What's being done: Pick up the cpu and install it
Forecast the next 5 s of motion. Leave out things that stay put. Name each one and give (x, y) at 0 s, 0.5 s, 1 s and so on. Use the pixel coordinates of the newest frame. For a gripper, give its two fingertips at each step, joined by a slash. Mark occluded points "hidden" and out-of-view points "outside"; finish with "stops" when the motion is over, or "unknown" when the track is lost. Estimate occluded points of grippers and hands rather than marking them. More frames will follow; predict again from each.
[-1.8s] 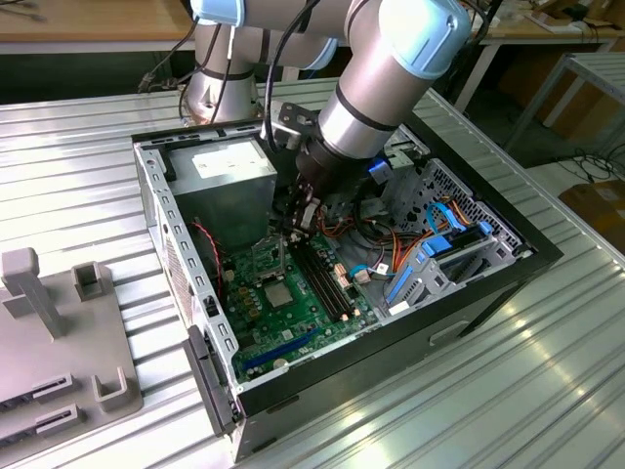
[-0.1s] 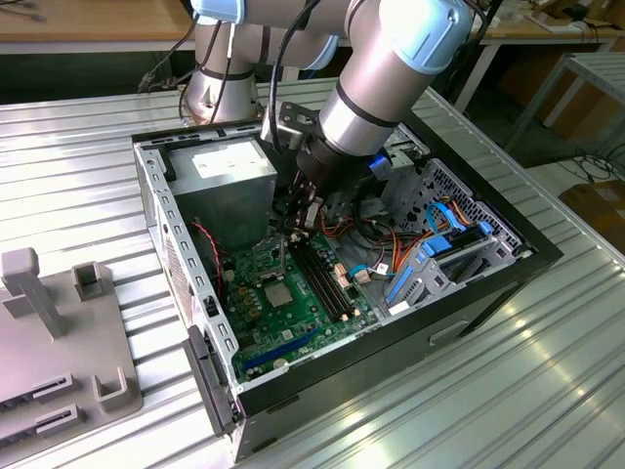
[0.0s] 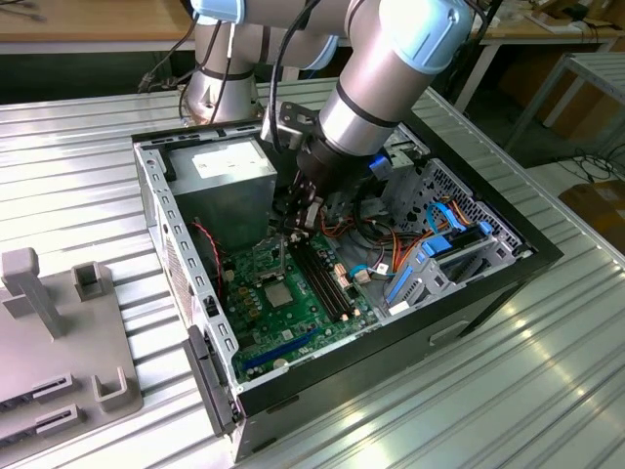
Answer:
metal CPU socket load plate: (269, 258) (269, 258) (269, 258) (269, 258) (269, 259) (270, 260) (270, 261) (271, 265) (273, 272) (274, 280) (276, 287)
gripper: (285, 231)/(285, 231) (285, 231)/(285, 231) (285, 231)/(285, 231) (285, 231)/(285, 232) (286, 233)/(286, 234) (287, 235)/(287, 235) (288, 238)/(288, 238) (290, 242)/(290, 242) (291, 245)/(291, 245) (293, 250)/(293, 250) (293, 251)/(293, 252)

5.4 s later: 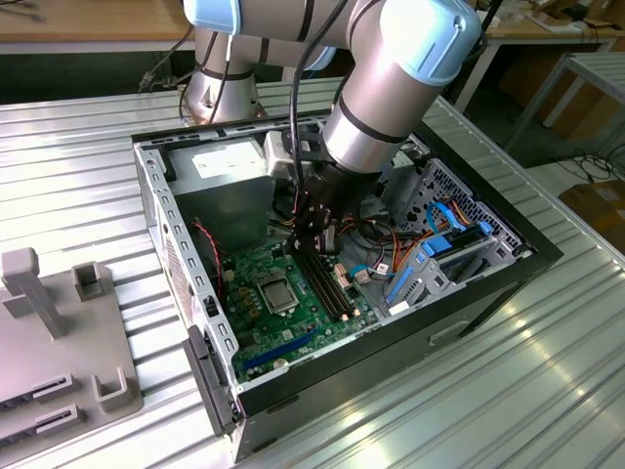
gripper: (293, 251)/(293, 252) (293, 251)/(293, 252) (301, 249)/(301, 250) (303, 247)/(303, 247) (300, 242)/(300, 242) (294, 236)/(295, 236) (291, 235)/(291, 235) (289, 238)/(290, 238) (291, 242)/(291, 243) (291, 245)/(291, 246) (292, 249)/(292, 249)

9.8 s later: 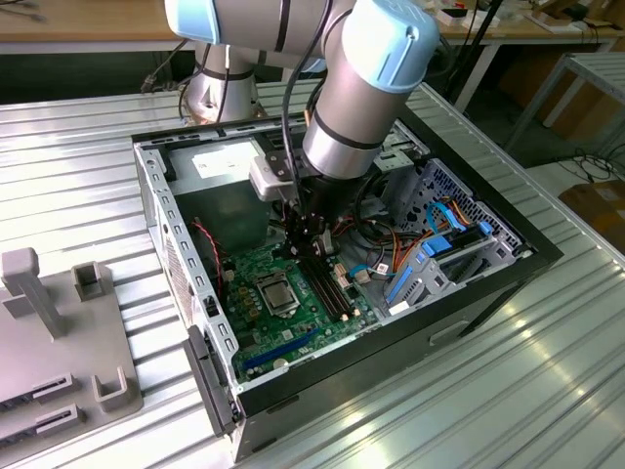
thin metal socket lever: (287, 265) (287, 265) (288, 266) (288, 266) (288, 267) (288, 267) (288, 268) (289, 270) (290, 273) stops
gripper: (290, 256)/(290, 256) (290, 256)/(291, 256) (290, 258)/(290, 258) (292, 259)/(292, 260) (294, 259)/(294, 259) (294, 258)/(294, 259) (295, 262)/(295, 262) (297, 265)/(298, 266) (300, 270)/(300, 270) (302, 274)/(302, 274) (302, 276)/(302, 277)

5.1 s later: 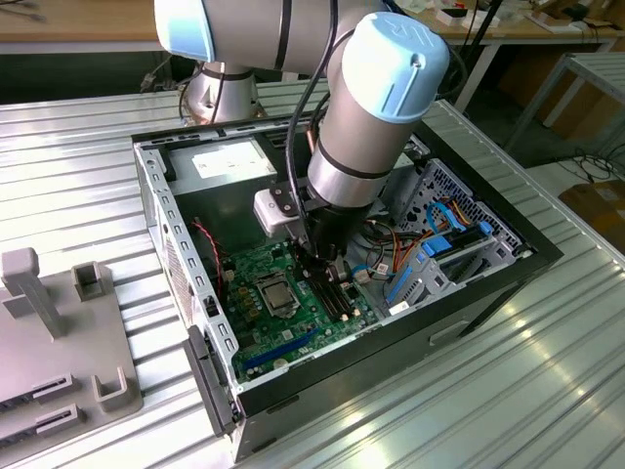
thin metal socket lever: (292, 278) (292, 279) (292, 280) (293, 281) (293, 283) (293, 284) (293, 286) stops
gripper: (302, 277)/(302, 278) (303, 280)/(304, 281) (304, 283)/(304, 283) (304, 286)/(304, 287) (304, 289)/(305, 290) (305, 292)/(305, 292) (304, 294)/(305, 294) (304, 296)/(304, 296) (304, 298)/(305, 298) stops

